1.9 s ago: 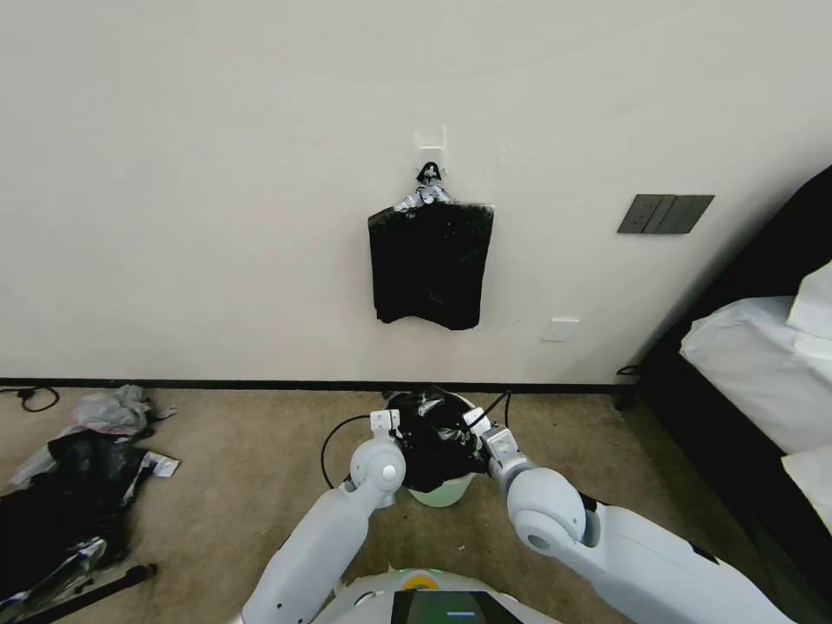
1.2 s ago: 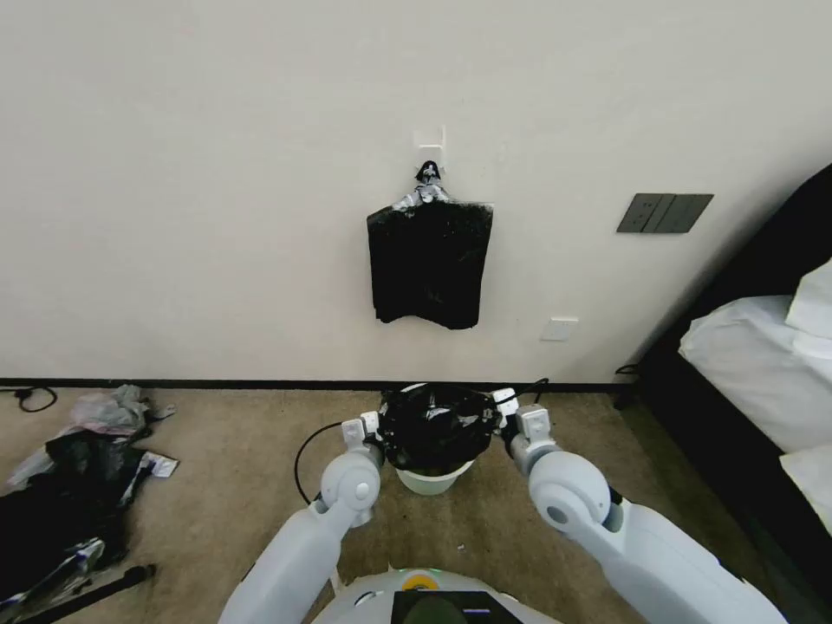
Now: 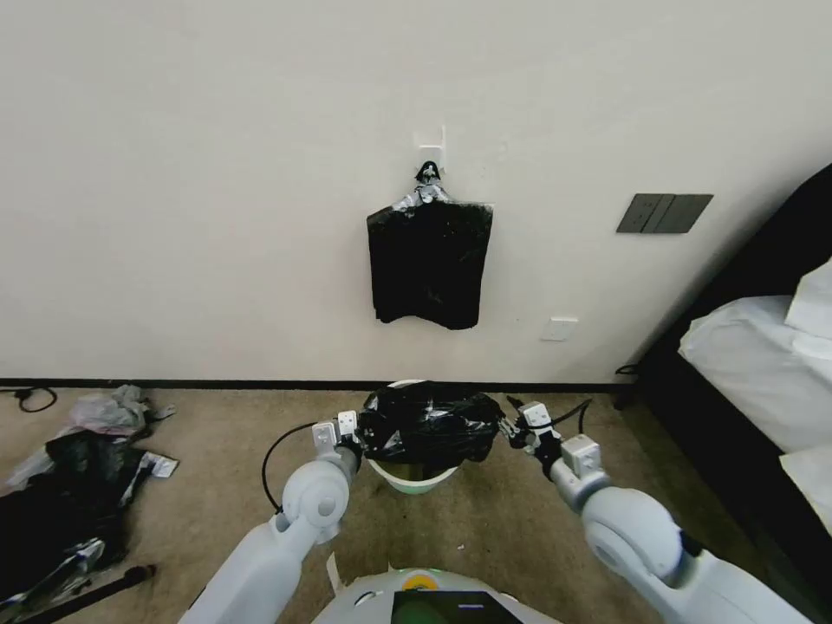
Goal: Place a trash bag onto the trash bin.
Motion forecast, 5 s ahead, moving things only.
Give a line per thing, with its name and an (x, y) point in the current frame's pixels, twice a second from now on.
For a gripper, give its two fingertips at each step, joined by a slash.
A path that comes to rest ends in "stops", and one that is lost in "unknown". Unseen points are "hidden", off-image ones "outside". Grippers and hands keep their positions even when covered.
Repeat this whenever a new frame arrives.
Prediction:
black trash bag: (430, 425) (424, 424) (421, 425) (425, 429) (425, 433) (425, 437) (425, 441) (428, 440) (433, 436) (436, 440) (439, 441)
robot's left gripper: (371, 427)/(372, 426) (363, 417)/(363, 416) (360, 415)/(361, 415) (363, 416)/(364, 416) (368, 420)/(368, 420) (369, 424)/(370, 424) (369, 426)/(370, 426) (371, 421)/(371, 421) (376, 412)/(376, 412) (379, 402)/(380, 403) (386, 400)/(386, 400)
robot's right gripper: (508, 399)/(494, 404) (491, 381)/(459, 410) (481, 378)/(453, 422) (461, 374)/(443, 418) (433, 378)/(430, 419) (412, 385)/(412, 413) (406, 404)/(407, 413) (413, 392)/(413, 392) (436, 364)/(436, 364) (461, 388)/(461, 388) (472, 394)/(472, 394)

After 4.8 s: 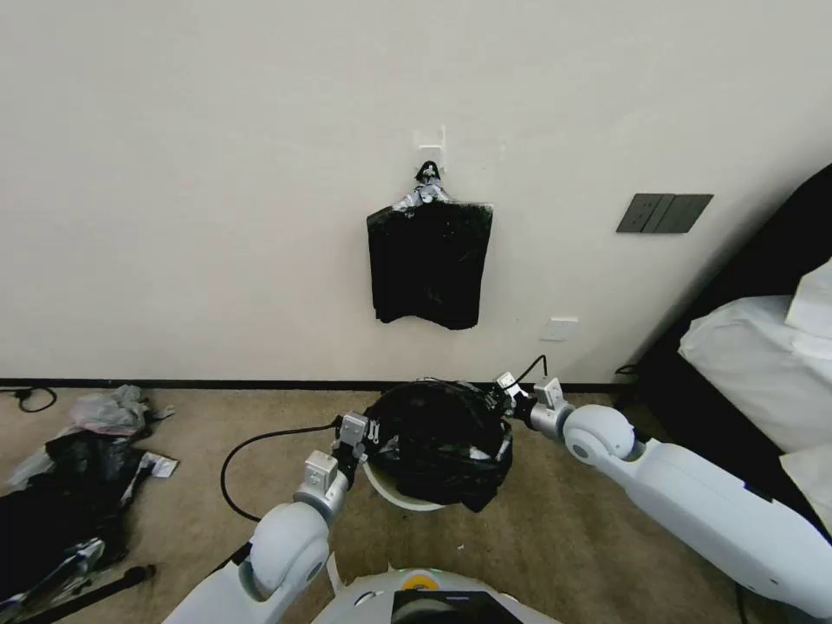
black trash bag: (439, 443) (437, 438) (435, 433) (432, 428) (430, 423) (428, 419) (424, 413) (419, 409) (413, 409) (405, 408) (410, 419)
light green trash bin: (417, 449) (417, 445) (417, 441) (416, 437) (414, 433) (411, 428) (409, 421) (409, 415) (407, 412) (399, 411) (405, 420)
robot's left gripper: (380, 402)/(381, 402) (386, 401)/(387, 401) (377, 405)/(377, 406) (375, 405)/(375, 405) (370, 402)/(371, 402) (369, 399)/(369, 399) (367, 398)/(368, 398) (365, 396)/(365, 396) (365, 399)/(365, 399) stops
robot's right gripper: (473, 391)/(473, 391) (470, 392)/(468, 395) (493, 369)/(474, 380) (510, 376)/(479, 385) (517, 408)/(490, 404) (499, 417)/(489, 415) (494, 417)/(492, 416) (489, 434)/(489, 434) (464, 450)/(462, 449) (510, 411)/(493, 410) (479, 409)/(446, 430)

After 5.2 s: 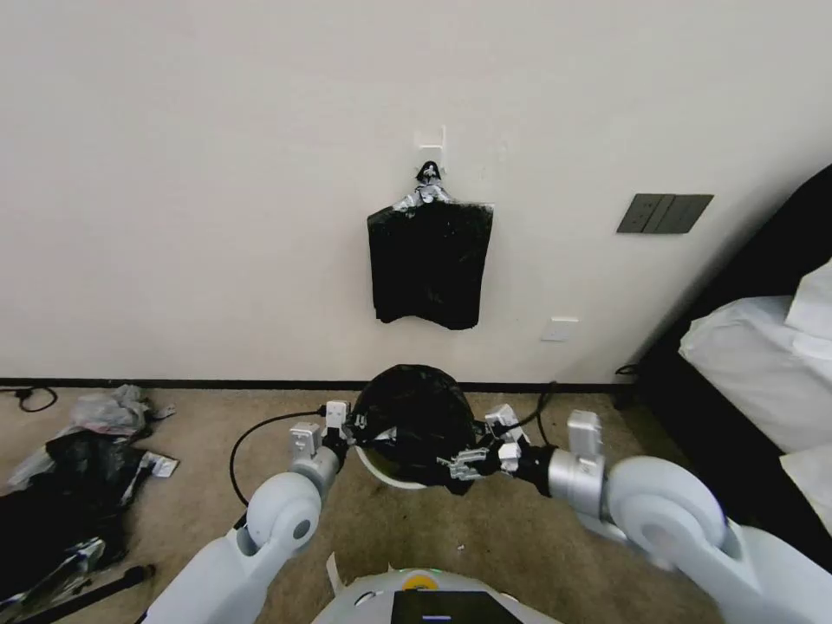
black trash bag: (416, 426) (420, 431) (424, 434) (423, 432) (418, 420) (414, 415) (412, 413) (412, 411) (411, 412) stops
light green trash bin: (412, 428) (416, 431) (419, 434) (418, 432) (414, 420) (411, 412) stops
robot's right gripper: (456, 423)/(426, 448) (454, 438)/(427, 461) (446, 446)/(434, 457) (439, 452)/(439, 452) (421, 457)/(421, 457) (417, 481)/(417, 481) (416, 472)/(416, 472) (416, 466)/(416, 466) (416, 470)/(416, 470) (436, 473)/(419, 489) (447, 426)/(426, 437)

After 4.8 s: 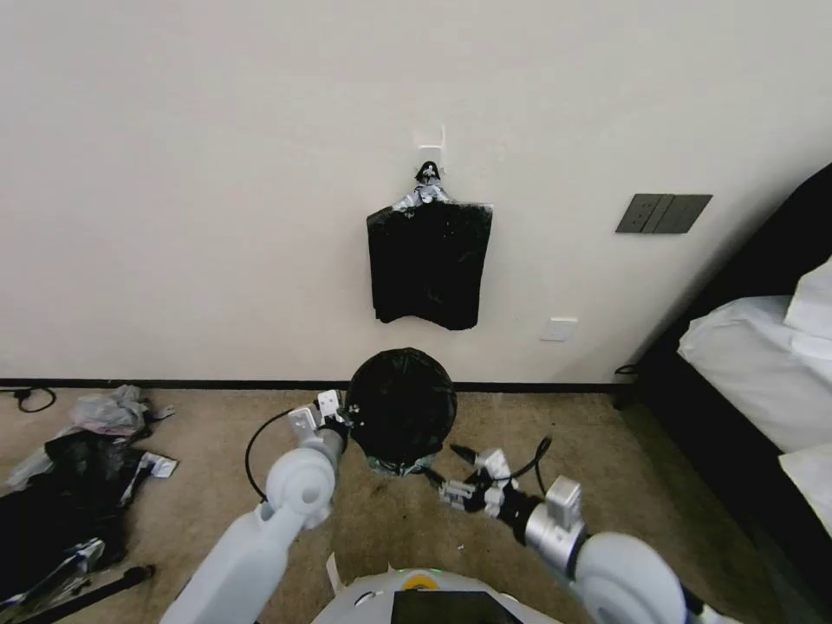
black trash bag: (402, 411) (411, 415) (420, 420) (428, 423) (432, 423) (435, 422) (436, 424) (439, 426) (436, 429) (430, 433) (424, 443)
light green trash bin: (402, 412) (411, 417) (419, 421) (427, 425) (431, 425) (434, 426) (436, 429) (439, 431) (436, 433) (430, 436) (424, 445)
robot's left gripper: (357, 400)/(357, 400) (372, 408)/(372, 408) (379, 407)/(379, 407) (380, 405)/(380, 405) (385, 403)/(386, 403) (385, 402)/(386, 402) (387, 404)/(387, 404) (389, 405)/(389, 405) (386, 407)/(386, 407) (380, 415)/(381, 415) (382, 430)/(382, 430)
robot's right gripper: (452, 452)/(424, 474) (434, 425)/(426, 429) (420, 417)/(420, 417) (418, 419)/(418, 419) (415, 420)/(415, 420) (414, 420)/(414, 420) (416, 419)/(416, 419) (418, 420)/(418, 420) (416, 419)/(416, 419) (414, 418)/(399, 427) (457, 394)/(420, 411)

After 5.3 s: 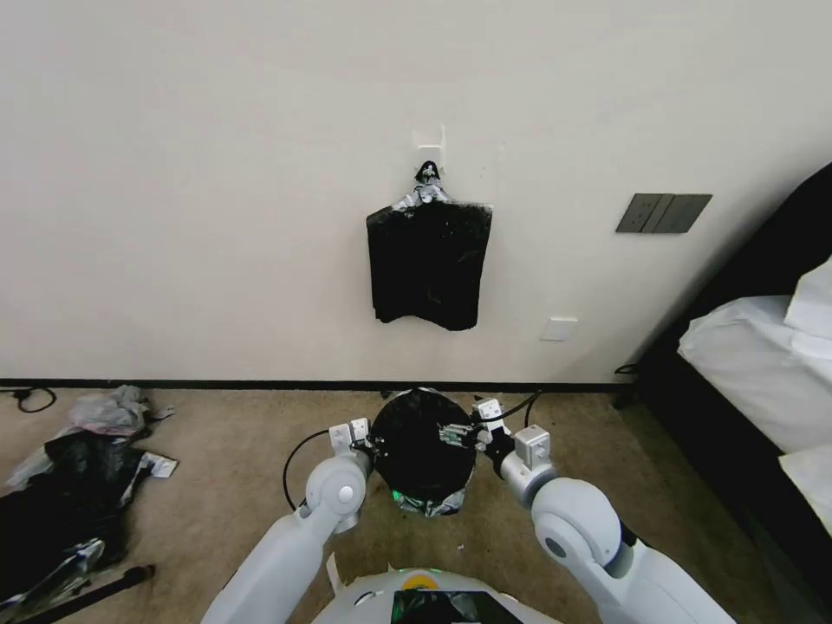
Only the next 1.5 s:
robot's left gripper: (380, 438)/(381, 437) (370, 435)/(390, 431) (315, 397)/(359, 400) (299, 414)/(348, 418)
robot's right gripper: (476, 397)/(436, 411) (491, 397)/(450, 408) (555, 390)/(508, 391) (580, 417)/(525, 414)

